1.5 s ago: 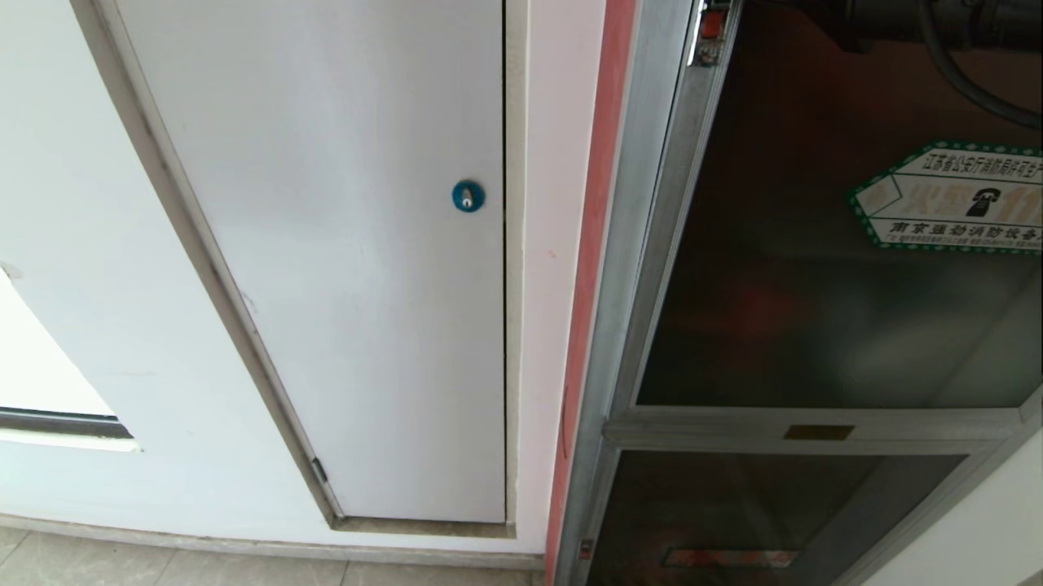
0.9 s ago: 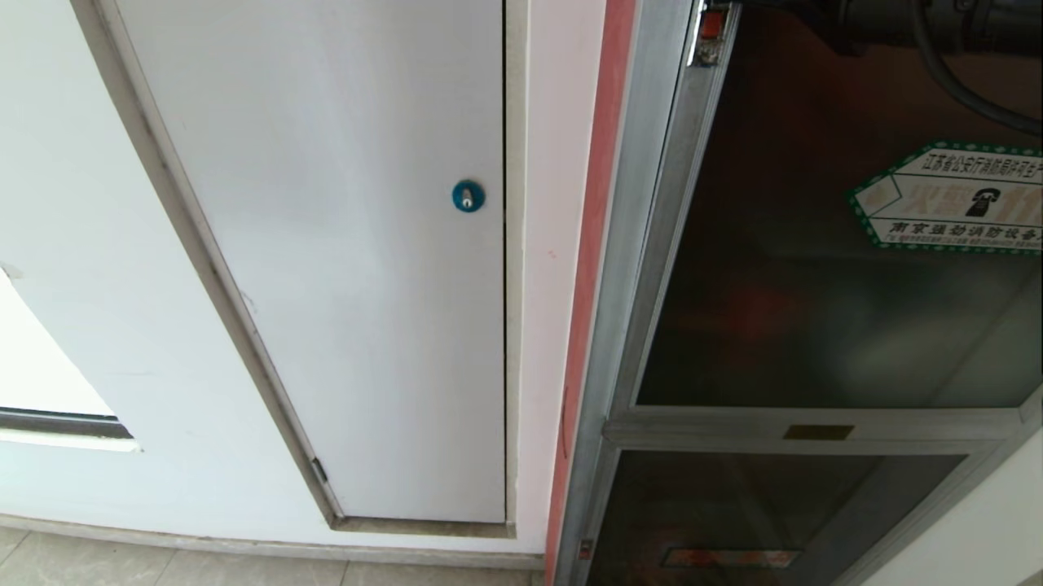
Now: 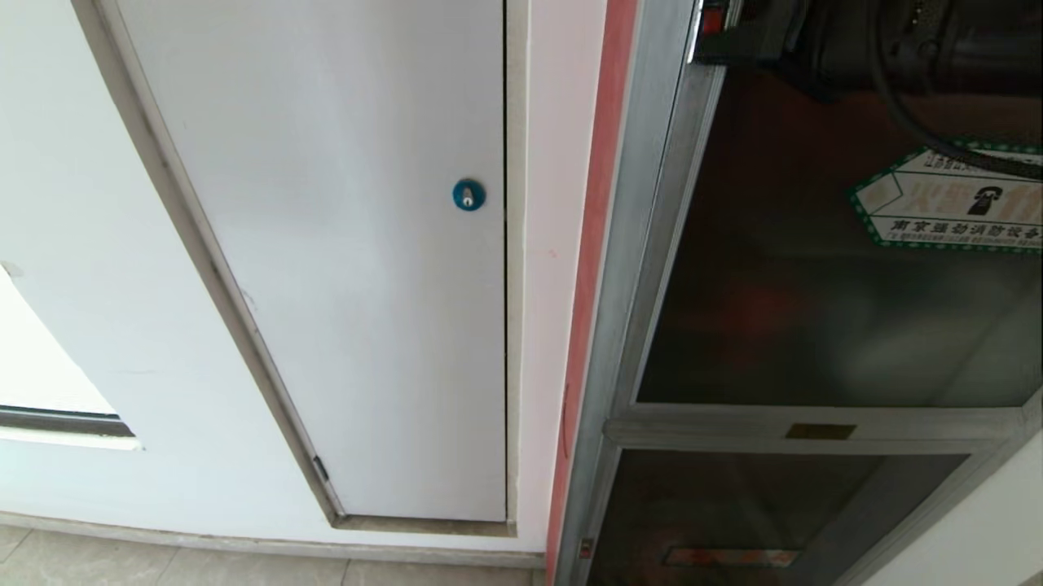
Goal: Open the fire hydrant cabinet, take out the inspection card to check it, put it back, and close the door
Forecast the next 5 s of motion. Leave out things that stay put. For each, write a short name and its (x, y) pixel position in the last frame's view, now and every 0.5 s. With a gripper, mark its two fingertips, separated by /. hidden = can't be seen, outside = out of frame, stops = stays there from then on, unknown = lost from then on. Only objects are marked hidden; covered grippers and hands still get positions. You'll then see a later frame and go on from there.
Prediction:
black robot gripper: (693, 57)/(697, 46) (717, 51)/(721, 39) (741, 45)/(745, 33) outside outside outside outside outside (712, 7)/(715, 0) (718, 16)/(722, 6) (734, 19)/(737, 8)

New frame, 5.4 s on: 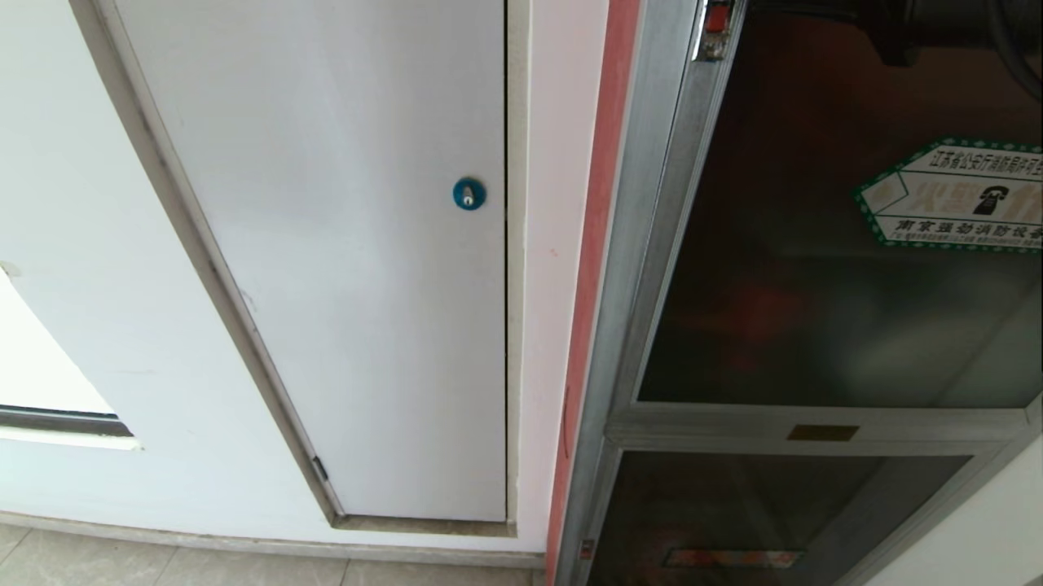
black robot gripper: (755, 8)/(758, 0) outside outside outside outside outside outside outside (711, 2)/(715, 0) stops

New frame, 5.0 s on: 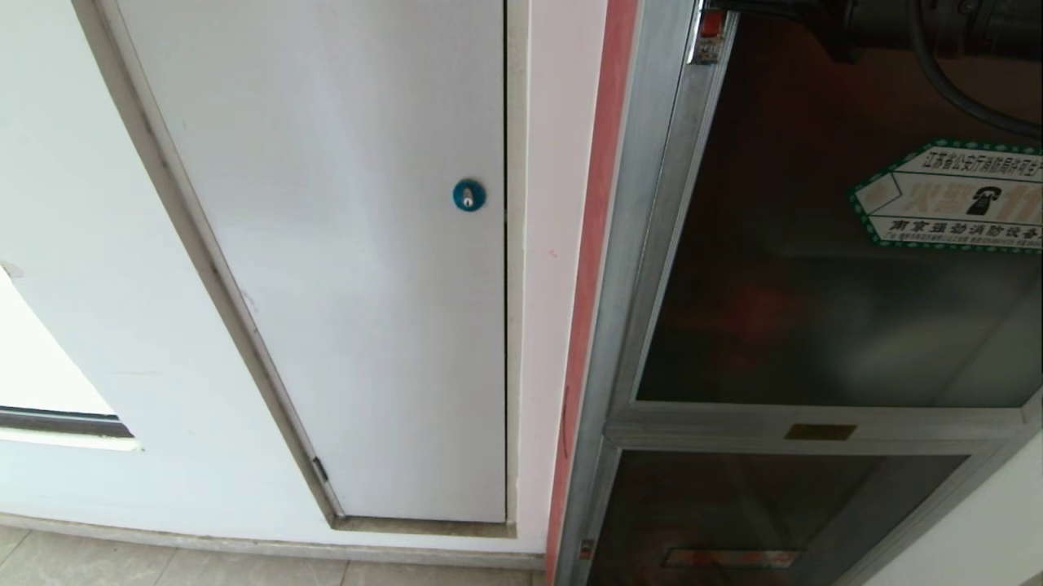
black robot gripper: (707, 7)/(711, 0) (707, 7)/(710, 0) (705, 10)/(708, 1) (709, 14)/(713, 4) (726, 16)/(729, 5) (742, 18)/(745, 6) (785, 28)/(788, 16) (940, 18)/(944, 7) outside outside outside

